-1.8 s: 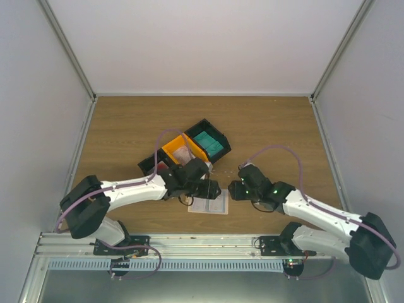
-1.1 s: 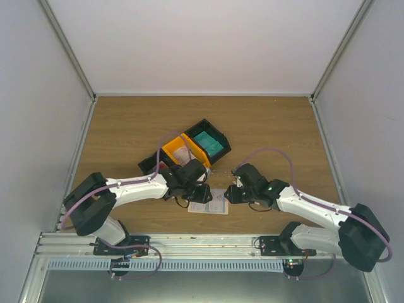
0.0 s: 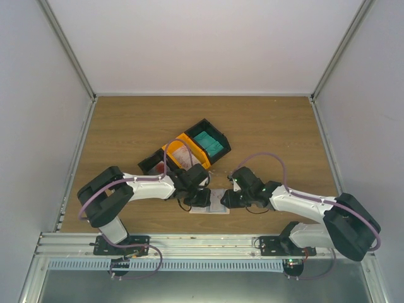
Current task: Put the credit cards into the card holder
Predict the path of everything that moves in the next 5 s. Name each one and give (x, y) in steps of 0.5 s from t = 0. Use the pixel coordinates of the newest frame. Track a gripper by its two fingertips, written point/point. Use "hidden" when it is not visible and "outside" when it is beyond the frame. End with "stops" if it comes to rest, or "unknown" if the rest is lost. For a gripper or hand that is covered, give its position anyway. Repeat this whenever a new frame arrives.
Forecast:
open beige card holder: (210, 201) (210, 201) (211, 201) (218, 196) (223, 191) stops
robot's left gripper: (209, 205)/(210, 205) (209, 205)/(210, 205) (210, 204)/(212, 204) (202, 179)/(210, 180) (187, 166)/(200, 168) (176, 164)/(197, 167) (169, 170)/(181, 171) (164, 175)/(175, 177) (167, 179)/(177, 181) stops
robot's right gripper: (221, 201)/(226, 201) (221, 202)/(225, 202) (220, 203)/(222, 203) (228, 193)/(229, 193) (220, 191)/(229, 191) (206, 183)/(217, 183) (204, 179)/(215, 177) (202, 183)/(212, 181) (196, 186)/(207, 183) stops

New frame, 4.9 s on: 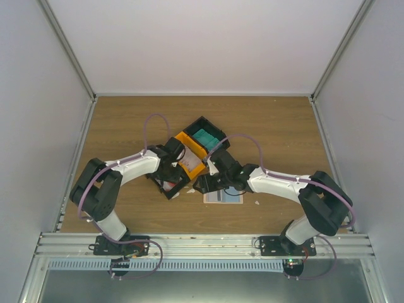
robot's left gripper: (168, 178)/(176, 180) (174, 179)/(180, 181) (172, 180)/(181, 182) (169, 178)/(181, 181) (173, 180)/(180, 181) (175, 181)/(182, 183) (172, 180)/(181, 181) (178, 179)/(184, 180) (182, 186)/(188, 187) (179, 185)/(190, 187) (182, 188)/(187, 189)
robot's right gripper: (194, 187)/(205, 184) (194, 186)/(206, 184) (195, 186)/(206, 184) (188, 191)/(198, 187) (188, 188)/(198, 185) (192, 191)/(201, 188) (190, 190)/(199, 188) (190, 192)/(199, 189) (190, 191)/(198, 189) (191, 187)/(201, 185) (203, 178)/(214, 176)

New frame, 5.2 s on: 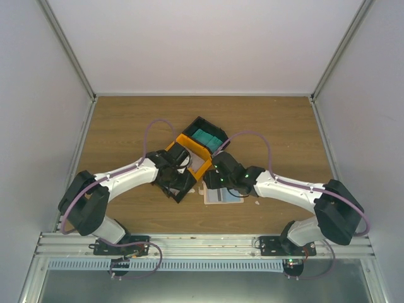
red and white credit card: (177, 183) (179, 180) (179, 167) (183, 159) (188, 153) (190, 152) (192, 158) (196, 167) (203, 177) (204, 179) (230, 182)
robot's left gripper: (183, 186)/(186, 187) (181, 181)/(181, 182) (180, 164)/(180, 164) (185, 152)/(185, 152) (185, 152)/(188, 150) (186, 153)/(188, 153) (188, 160)/(188, 160) (195, 173)/(195, 173) (199, 178)/(200, 178) (198, 182)/(201, 179) (200, 196)/(209, 195)
robot's right gripper: (204, 178)/(215, 176) (205, 176)/(217, 175) (194, 167)/(204, 163) (187, 167)/(190, 164) (188, 162)/(188, 162) (192, 161)/(192, 161) (201, 168)/(202, 168) (203, 169)/(205, 171) (206, 174)/(208, 176) (208, 177)/(208, 177) (235, 182)/(235, 182)

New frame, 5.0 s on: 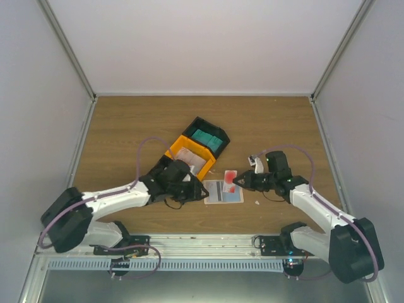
open beige card holder: (223, 192) (223, 191) (222, 192) (222, 192) (225, 192) (226, 192) (227, 192) (228, 191) (231, 190) (234, 189) (234, 188)
red and white credit card: (230, 181) (232, 190) (228, 193) (227, 192) (227, 192) (228, 192) (228, 190) (225, 191) stops
robot's left gripper: (199, 196)/(208, 194) (203, 196)/(213, 196) (199, 198)/(212, 199) (199, 195)/(210, 196) (205, 196)/(211, 196) (206, 196)/(211, 197) (206, 196)/(211, 197) (207, 196)/(214, 197) (211, 198)/(217, 199) (213, 198)/(219, 199) (214, 198)/(220, 199)
robot's right gripper: (234, 181)/(234, 181) (235, 189)/(235, 189) (232, 192)/(232, 192) (231, 192)/(232, 192) (231, 192)/(232, 192) (235, 190)/(235, 191) (233, 190)/(233, 190) (230, 190)/(231, 191) (226, 189)/(226, 189) (227, 187)/(232, 189) (224, 187)/(230, 188)

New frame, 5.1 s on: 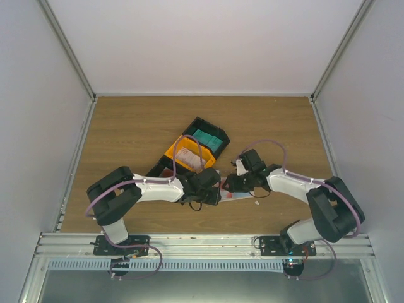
robot's left gripper: (214, 198)/(221, 199) (205, 181)/(221, 185) (192, 151)/(208, 153) (202, 145)/(216, 147) (209, 135)/(219, 137) (210, 138)/(218, 140) (211, 140)/(218, 142) (214, 142)/(219, 142) (219, 142)/(223, 143) (220, 147)/(225, 147) (221, 149)/(229, 150)
robot's right gripper: (223, 187)/(231, 187) (243, 171)/(259, 173) (241, 185)/(255, 188) (235, 187)/(248, 190) (236, 162)/(249, 165) (227, 158)/(239, 161) (220, 153)/(232, 156) (219, 156)/(229, 159) (218, 156)/(226, 158) (220, 158)/(229, 160) (227, 158)/(237, 160)

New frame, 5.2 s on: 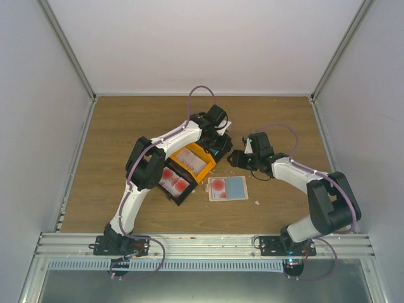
teal credit card: (213, 146) (213, 146) (213, 146) (213, 146) hidden (214, 150) (214, 150) (214, 150) (215, 149) (220, 147) (226, 145)
robot's left gripper: (220, 148)/(231, 151) (220, 149)/(230, 152) (221, 150)/(228, 152) (219, 148)/(229, 151) (218, 150)/(230, 156) (222, 152)/(229, 156) (223, 152)/(230, 155) (224, 152)/(229, 154) (226, 151)/(228, 152) (222, 143)/(223, 143) (222, 132)/(222, 132)
robot's right gripper: (228, 159)/(238, 161) (231, 164)/(241, 166) (231, 163)/(242, 166) (231, 164)/(242, 166) (232, 166)/(242, 168) (232, 166)/(242, 168) (232, 166)/(243, 168) (232, 166)/(243, 168) (232, 166)/(243, 168) (232, 163)/(243, 166) (234, 148)/(246, 150)

